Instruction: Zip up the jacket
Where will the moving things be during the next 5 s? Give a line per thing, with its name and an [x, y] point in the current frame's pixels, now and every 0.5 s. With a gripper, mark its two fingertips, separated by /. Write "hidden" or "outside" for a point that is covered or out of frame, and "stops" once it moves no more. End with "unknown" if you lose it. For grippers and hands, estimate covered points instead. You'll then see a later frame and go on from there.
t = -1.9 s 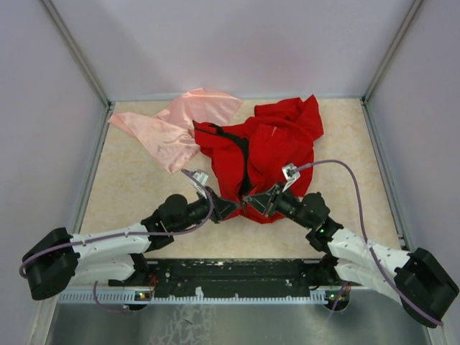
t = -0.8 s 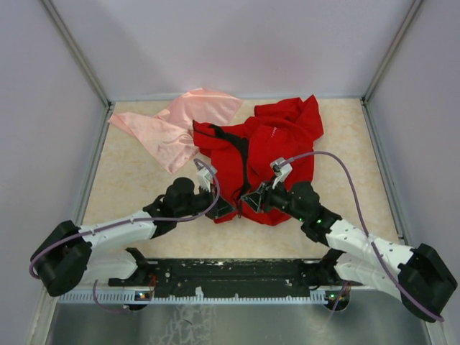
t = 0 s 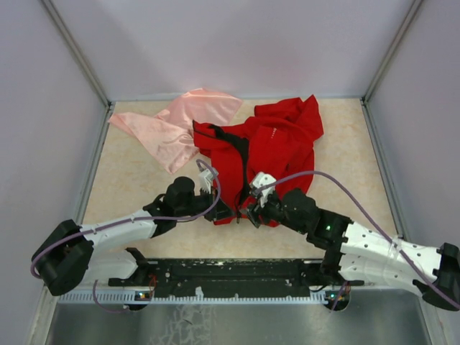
robot's left gripper: [235, 213]/[235, 213] [235, 214]/[235, 214] [236, 214]/[236, 214] [236, 215]/[236, 215] [236, 215]/[236, 215] [236, 215]/[236, 215] [236, 215]/[236, 215] [235, 216]/[235, 216] [235, 217]/[235, 217] [237, 218]/[237, 218] [223, 217]/[226, 219]
robot's right gripper: [240, 209]/[249, 196] [238, 235]/[239, 219] [237, 231]/[237, 218] [240, 226]/[241, 215] [241, 221]/[242, 215] [244, 215]/[244, 215] [243, 216]/[243, 215] [240, 217]/[241, 216] [241, 215]/[241, 215] [243, 211]/[243, 211] [231, 216]/[231, 216]

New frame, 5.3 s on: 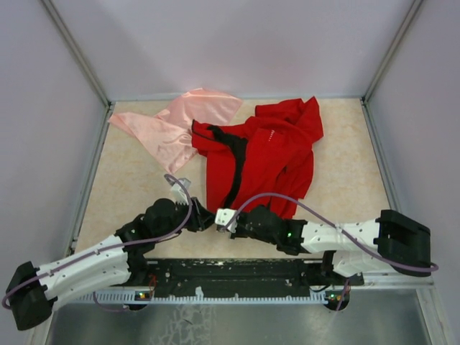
red jacket with black zipper: [259, 160] [259, 160] [258, 161] [258, 162] [258, 163] [258, 163] [258, 163] [259, 165] [260, 173] [259, 181] [258, 185]
robot's left gripper: [213, 216]/[219, 216] [215, 220]/[219, 220] [219, 220]/[219, 220] [222, 219]/[222, 219] [218, 225]/[218, 225] [211, 216]/[219, 219] [224, 205]/[229, 207] [224, 212]/[224, 212] [213, 217]/[214, 217] [215, 191]/[227, 195] [237, 187]/[238, 188]
robot's right gripper: [224, 219]/[224, 218] [221, 219]/[221, 219] [223, 216]/[223, 216] [227, 211]/[228, 211] [238, 198]/[238, 197] [237, 197]/[237, 196] [234, 196]/[234, 196] [239, 189]/[240, 189] [253, 176]/[253, 176] [244, 183]/[244, 183] [242, 185]/[242, 185]

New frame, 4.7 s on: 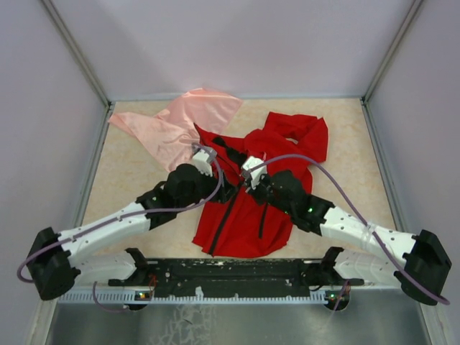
red jacket with black zipper: [258, 185] [257, 187] [252, 198] [251, 202] [250, 205] [249, 206] [241, 210] [236, 213] stops
robot's left gripper: [224, 184]/[237, 188] [238, 189]/[238, 189] [221, 199]/[221, 199] [209, 186]/[219, 188] [235, 164]/[250, 171] [249, 178]/[249, 178] [230, 182]/[230, 182] [227, 183]/[227, 183] [234, 188]/[234, 188] [231, 187]/[231, 187] [227, 184]/[227, 184]
robot's right gripper: [242, 185]/[243, 184] [242, 184]/[242, 183] [261, 167]/[262, 167] [264, 164]/[264, 164] [256, 170]/[257, 170] [256, 170]/[256, 170] [286, 148]/[286, 148] [260, 154]/[265, 151] [238, 168]/[244, 163] [234, 159]/[241, 157] [247, 161]/[247, 161]

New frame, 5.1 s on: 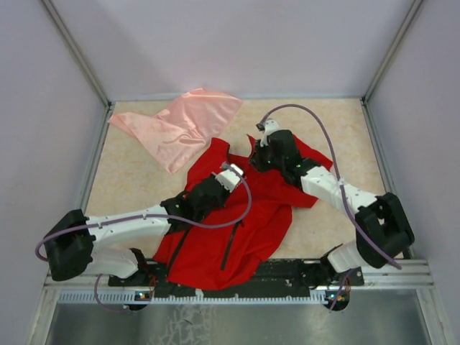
red jacket with black zipper: [236, 211] [236, 212] [236, 213] [236, 213] [236, 213] [236, 212] [238, 197] [240, 180] [235, 178] [228, 182] [224, 185]
robot's left gripper: [227, 183]/[227, 183] [225, 180]/[225, 180] [223, 186]/[229, 190] [217, 173]/[237, 180] [223, 185]/[241, 188] [231, 176]/[231, 176] [232, 119]/[232, 119] [240, 165]/[240, 165] [238, 189]/[238, 189] [222, 196]/[222, 196] [213, 199]/[213, 199]
robot's right gripper: [250, 161]/[250, 161] [263, 172]/[263, 172] [264, 188]/[264, 187] [264, 188]/[264, 188] [262, 191]/[262, 191] [262, 187]/[262, 187] [264, 153]/[264, 153] [265, 153]/[270, 151] [256, 162]/[262, 160] [271, 184]/[275, 183] [277, 192]/[281, 192]

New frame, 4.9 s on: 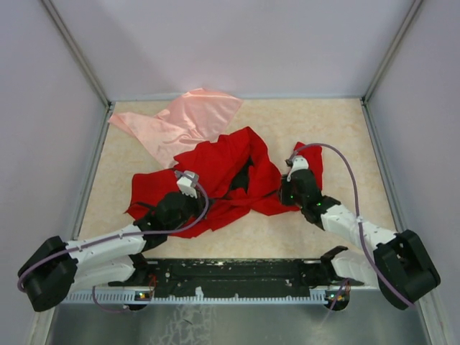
red jacket with black zipper: [224, 185] [224, 185] [224, 185] [223, 187] [222, 188] [222, 188] [224, 189] [226, 190] [229, 188] [232, 187] [232, 192]
robot's left gripper: [213, 199]/[213, 199] [215, 199]/[215, 199] [217, 199]/[217, 199] [221, 201]/[221, 201] [223, 202]/[223, 202] [223, 203]/[223, 203] [221, 198]/[221, 198] [215, 193]/[215, 193] [209, 181]/[209, 181] [199, 176]/[215, 181] [235, 181]/[248, 190]
robot's right gripper: [278, 193]/[281, 192] [260, 178]/[266, 175] [236, 196]/[240, 191] [235, 205]/[240, 199] [233, 202]/[235, 198] [233, 201]/[233, 201] [249, 190]/[249, 189] [261, 182]/[261, 182] [267, 168]/[268, 168] [266, 171]/[266, 171] [258, 185]/[258, 185]

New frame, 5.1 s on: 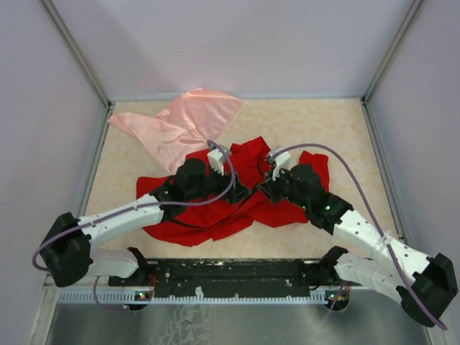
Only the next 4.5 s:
red jacket with black zipper: [232, 193] [232, 193] [232, 193] [232, 194] [231, 195] [242, 188] [267, 182] [273, 181] stops
robot's left gripper: [237, 182]/[250, 191] [247, 192]/[254, 195] [250, 193]/[250, 193] [250, 194]/[250, 194] [240, 196]/[240, 196] [223, 190]/[232, 194] [198, 182]/[215, 185] [186, 181]/[204, 180] [165, 174]/[183, 174] [133, 173]/[157, 176]
robot's right gripper: [257, 186]/[257, 186] [256, 189]/[256, 188] [257, 190]/[258, 189] [258, 189]/[259, 188] [272, 175]/[272, 175] [291, 160]/[291, 160] [333, 149]/[333, 149] [326, 158]/[343, 165] [338, 161]/[359, 167] [337, 173]/[360, 176]

